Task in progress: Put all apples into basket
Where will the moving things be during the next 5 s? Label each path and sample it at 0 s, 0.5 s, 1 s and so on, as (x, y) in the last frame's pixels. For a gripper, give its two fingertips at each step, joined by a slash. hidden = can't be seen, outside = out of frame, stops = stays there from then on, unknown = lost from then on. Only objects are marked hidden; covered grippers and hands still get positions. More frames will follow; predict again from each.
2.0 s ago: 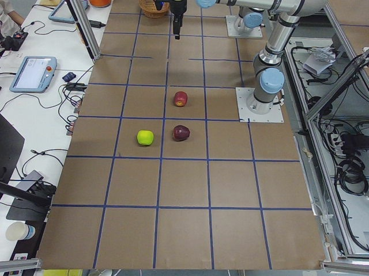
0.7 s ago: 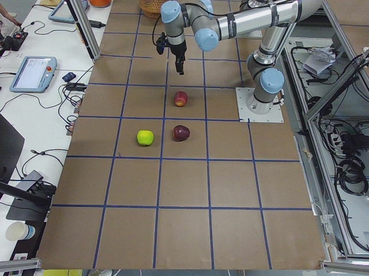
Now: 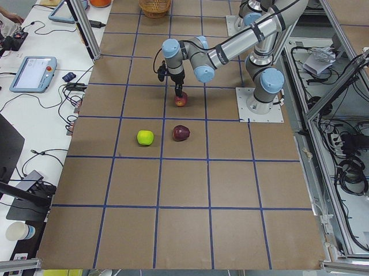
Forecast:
red-yellow apple: (180, 99) (180, 99) (180, 89) (179, 79) (180, 70) (181, 61) (182, 52) stops
robot's left gripper: (181, 97)/(182, 84) (179, 104)/(181, 92) (180, 104)/(180, 95) (179, 83)/(178, 75) (182, 54)/(181, 46) (182, 52)/(182, 45) (179, 53)/(178, 44) (168, 59)/(169, 49) (168, 95)/(171, 82) (175, 127)/(175, 113) (181, 138)/(180, 124)
robot's right gripper: outside outside outside outside outside outside outside (183, 4)/outside (177, 28)/(179, 21) (180, 47)/(180, 39) (180, 53)/(180, 46)

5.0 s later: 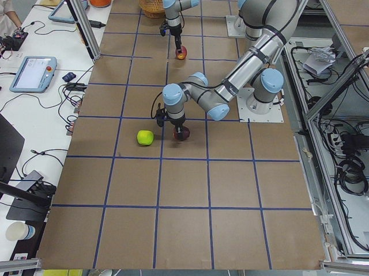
red-yellow apple: (181, 52) (181, 52) (173, 37) (164, 21) (157, 9) hidden hidden (160, 4) hidden hidden hidden
dark red apple: (181, 133) (181, 133) (178, 117) (174, 99) (171, 81) (170, 59) (167, 55) (164, 54) (161, 53) (159, 53) (157, 53)
robot's left gripper: (181, 138)/(180, 124) (182, 139)/(181, 125) (183, 139)/(181, 126) (180, 125)/(180, 112) (170, 84)/(171, 73) (169, 64)/(170, 53) (171, 60)/(171, 50) (167, 59)/(168, 48) (159, 78)/(161, 66) (151, 105)/(154, 91) (149, 130)/(151, 114)
robot's right gripper: (180, 53)/(180, 46) (180, 55)/(180, 48) (176, 52)/(176, 46) (162, 30)/(163, 25) (155, 10)/(157, 5) outside outside (157, 2)/outside outside (154, 11)/(158, 6) (152, 33)/(157, 28)

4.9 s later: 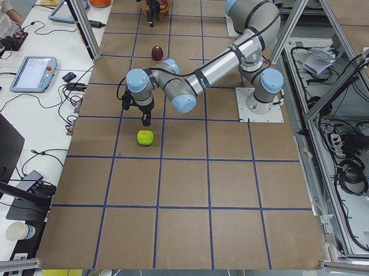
dark red apple: (157, 53) (157, 53) (157, 53) (157, 53) (154, 46) hidden hidden hidden hidden hidden hidden
green apple: (145, 137) (146, 136) (148, 135) (149, 133) (148, 108) (154, 87) (160, 67) (165, 52) (164, 54) stops
robot's left gripper: (150, 123)/(152, 108) (145, 143)/(148, 126) (143, 142)/(145, 126) (145, 141)/(147, 127) (145, 116)/(147, 102) (150, 78)/(151, 66) (159, 57)/(159, 47) (162, 58)/(162, 49) (161, 58)/(161, 48) (159, 53)/(159, 43) (161, 48)/(163, 38)
robot's right gripper: (152, 27)/(158, 22) (154, 46)/(159, 39) (156, 52)/(161, 45) (157, 56)/(161, 49) (154, 49)/(158, 44) (147, 18)/(151, 13) outside outside outside outside outside

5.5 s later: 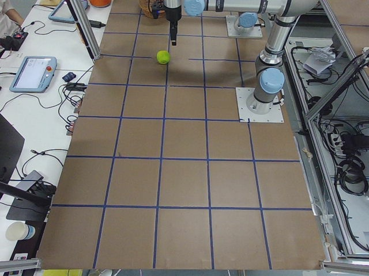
green apple: (163, 57) (163, 57) (163, 57) (162, 54) (159, 46) (157, 38) (156, 27) (157, 15) (157, 6) stops
robot's right gripper: outside (155, 29)/(158, 21) (158, 52)/(160, 44) (162, 61)/(164, 52) (164, 63)/(165, 55) (158, 46)/(159, 38) (156, 3)/outside outside (158, 5)/outside (158, 6)/outside outside

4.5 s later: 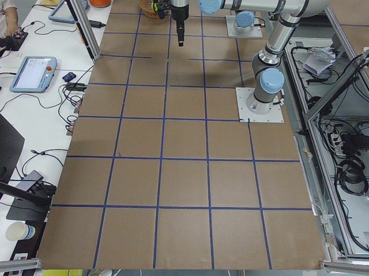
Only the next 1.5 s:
robot's right gripper: (158, 6)/outside outside outside outside

